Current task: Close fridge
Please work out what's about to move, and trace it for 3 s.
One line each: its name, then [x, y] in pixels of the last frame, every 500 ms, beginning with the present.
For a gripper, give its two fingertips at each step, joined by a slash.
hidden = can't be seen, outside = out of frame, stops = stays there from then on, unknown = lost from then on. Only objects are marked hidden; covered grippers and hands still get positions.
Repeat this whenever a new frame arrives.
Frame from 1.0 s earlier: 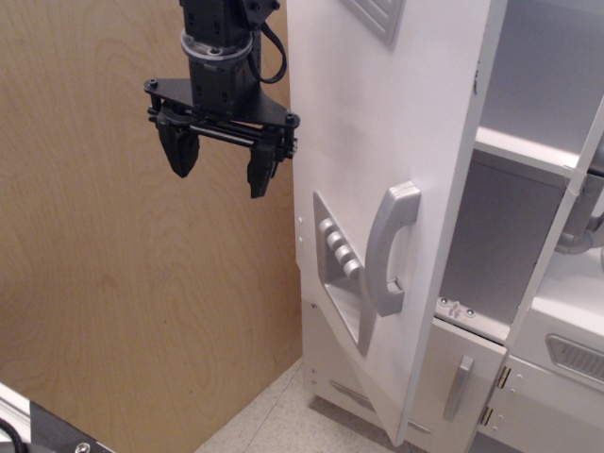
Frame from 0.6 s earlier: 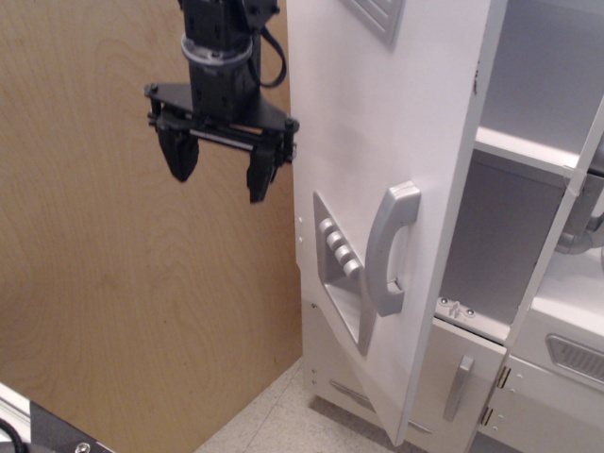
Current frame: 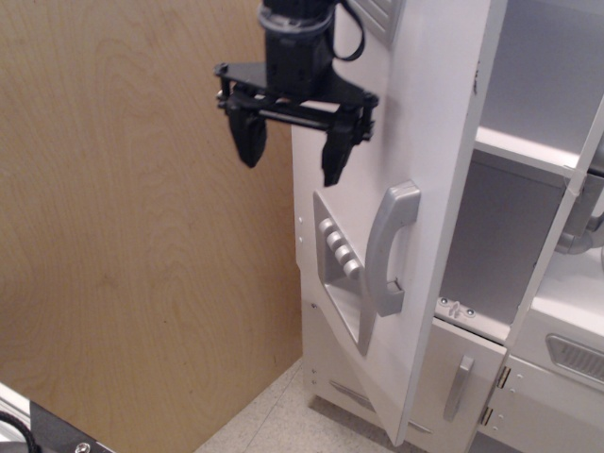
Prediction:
white fridge door with silver handle: [385, 181] [396, 181] [427, 177] [438, 171] [442, 165] stops
black two-finger gripper: [251, 167]/[329, 186] [278, 141]/[359, 154] [321, 122]/[402, 131] [346, 100]/[427, 105] [364, 88]/[444, 90] [352, 110]/[433, 114] [320, 136]/[403, 145]

